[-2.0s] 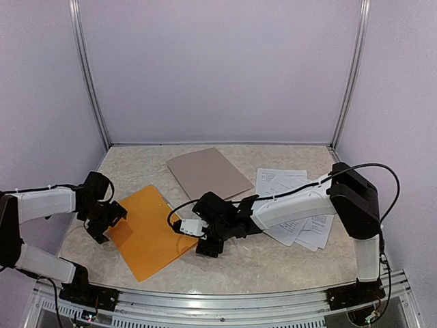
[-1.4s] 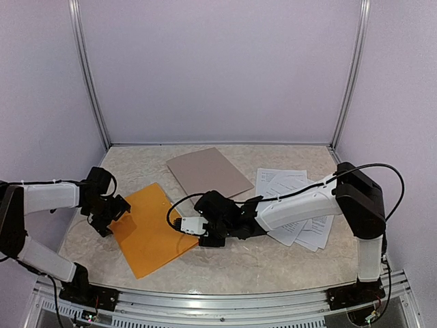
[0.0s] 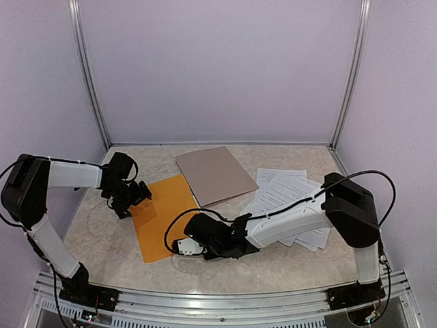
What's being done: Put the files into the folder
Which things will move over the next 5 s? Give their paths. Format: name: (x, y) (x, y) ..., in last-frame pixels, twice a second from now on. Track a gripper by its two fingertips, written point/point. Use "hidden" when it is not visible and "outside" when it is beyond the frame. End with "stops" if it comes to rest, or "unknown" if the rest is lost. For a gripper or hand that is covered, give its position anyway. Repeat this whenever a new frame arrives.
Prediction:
orange folder with metal clips: (167, 217) (167, 215) (169, 216) (175, 216) (196, 211) (217, 217) (220, 218) (213, 216) (208, 219) (204, 224) (209, 219)
robot's left gripper: (132, 215)/(151, 199) (132, 215)/(151, 199) (130, 217)/(150, 201) (109, 191)/(126, 171) (118, 201)/(135, 182) (144, 208)/(164, 194) (155, 208)/(177, 201) (152, 214)/(172, 207) (152, 213)/(172, 207) (160, 207)/(180, 201) (195, 184)/(212, 174)
robot's right gripper: (204, 242)/(202, 233) (199, 240)/(198, 235) (203, 235)/(203, 235) (213, 223)/(213, 223) (241, 215)/(241, 215) (264, 230)/(264, 230) (266, 235)/(270, 239) (253, 219)/(265, 224) (264, 219)/(277, 223) (266, 222)/(280, 225) (265, 213)/(279, 210)

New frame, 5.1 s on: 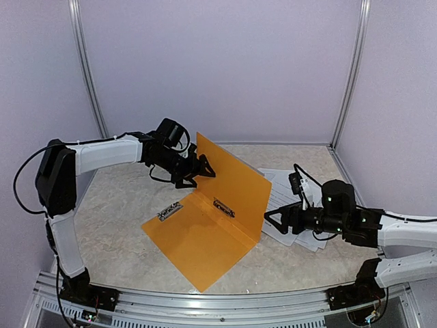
orange folder with metal clips: (211, 217) (213, 216) (221, 212) (216, 218) (212, 231) (210, 234) stops
robot's left gripper: (197, 185)/(215, 175) (202, 184)/(220, 174) (195, 193)/(214, 187) (189, 190)/(209, 188) (193, 207)/(210, 210) (199, 212)/(214, 217) (205, 216)/(218, 221) (206, 218)/(217, 225) stops
robot's right gripper: (265, 215)/(279, 210) (262, 216)/(277, 209) (271, 200)/(271, 200) (265, 216)/(265, 216) (260, 215)/(261, 215) (256, 209)/(263, 208) (263, 201)/(272, 200) (243, 204)/(250, 204) (227, 220)/(232, 221) (222, 223)/(225, 223) (222, 225)/(225, 225)

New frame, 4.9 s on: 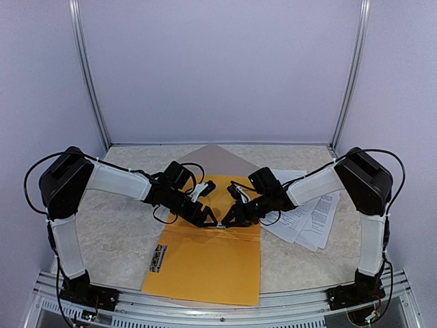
orange folder with metal clips: (209, 237) (210, 237) (221, 238) (231, 237) (232, 236) (232, 237) (231, 237) (232, 236) (236, 233) (239, 230) (237, 229)
white printed sheets: (287, 202) (287, 202) (289, 201) (291, 198) (291, 198) (291, 198) (291, 198) (291, 197) (292, 193) (292, 189) (291, 186)
white densely printed sheets: (307, 215) (307, 215) (307, 215) (307, 213) (307, 213) (307, 213) (307, 213) (307, 211) (307, 206) (307, 201) (305, 197)
robot's left gripper: (204, 218)/(216, 224) (204, 218)/(216, 224) (206, 221)/(218, 230) (210, 222)/(218, 235) (214, 225)/(217, 233) (217, 225)/(219, 231) (218, 226)/(219, 232) (218, 226)/(219, 232) (219, 226)/(220, 231) (214, 219)/(219, 236) (202, 210)/(212, 232)
robot's right gripper: (222, 224)/(225, 225) (223, 226)/(224, 226) (228, 225)/(228, 225) (235, 224)/(235, 224) (237, 224)/(237, 224) (238, 224)/(238, 224) (238, 226)/(238, 226) (238, 224)/(238, 224) (238, 219)/(238, 219) (237, 212)/(238, 212) (224, 216)/(228, 215)

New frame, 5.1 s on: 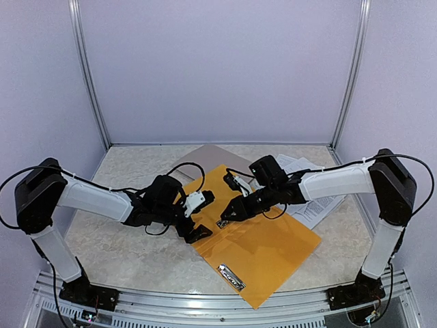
white printed sheets: (291, 186) (291, 186) (291, 186) (291, 186) (291, 186) (291, 186) (291, 186) (291, 186) (292, 185) (290, 180) (289, 177)
white densely printed sheets: (305, 196) (305, 196) (305, 196) (305, 196) (305, 196) (305, 195) (305, 196) (305, 196) (304, 195) (296, 190) (292, 186)
robot's left gripper: (199, 211)/(211, 233) (189, 205)/(204, 226) (183, 202)/(200, 220) (180, 197)/(199, 214) (167, 190)/(189, 201) (152, 188)/(177, 195) (149, 182)/(173, 182) (155, 183)/(178, 183) (159, 184)/(181, 183) stops
robot's right gripper: (222, 218)/(227, 217) (207, 230)/(215, 226) (216, 208)/(231, 199) (225, 215)/(239, 208) (214, 225)/(226, 218) (203, 238)/(216, 228) (270, 180)/(289, 180) (299, 196)/(316, 203) (305, 197)/(316, 207) (302, 191)/(308, 200) (296, 188)/(299, 194)

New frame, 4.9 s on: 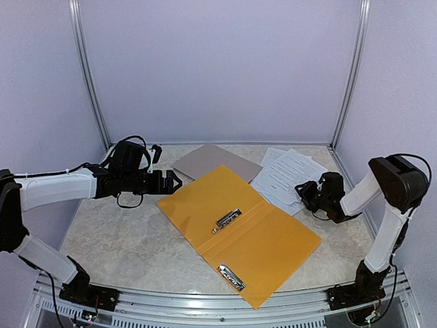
white printed sheets: (289, 178) (290, 176) (300, 159) (249, 158) (216, 175) (206, 199) (187, 206) (171, 208) stops
robot's left gripper: (159, 184)/(181, 183) (159, 186)/(181, 185) (159, 181)/(182, 178) (159, 180)/(178, 170) (142, 170)/(162, 159) (155, 197)/(171, 182) (145, 204)/(159, 186) (127, 215)/(141, 194) (123, 217)/(137, 196) (124, 218)/(137, 196) (129, 210)/(142, 190)
robot's right gripper: (296, 187)/(301, 195) (296, 192)/(296, 192) (309, 157)/(309, 157) (262, 140)/(262, 140) (231, 186)/(231, 186) (238, 213)/(238, 213) (213, 207)/(213, 207) (193, 207)/(197, 208) (191, 204)/(207, 201) (188, 183)/(203, 177) (187, 183)/(201, 179)

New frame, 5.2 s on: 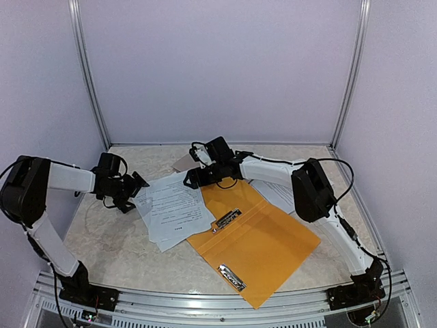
robot's left gripper: (135, 205)/(148, 186) (144, 199)/(159, 181) (139, 208)/(155, 190) (139, 227)/(158, 210) (153, 233)/(171, 215) (156, 234)/(175, 216) (135, 234)/(154, 217) (143, 221)/(160, 203) (153, 216)/(169, 198) stops
robot's right gripper: (185, 184)/(198, 181) (184, 188)/(197, 184) (196, 190)/(212, 184) (205, 207)/(221, 200) (201, 219)/(216, 211) (200, 220)/(215, 212) (203, 213)/(217, 207) (201, 210)/(211, 208) (201, 209)/(209, 210) (204, 209)/(208, 210) (205, 208)/(205, 208)

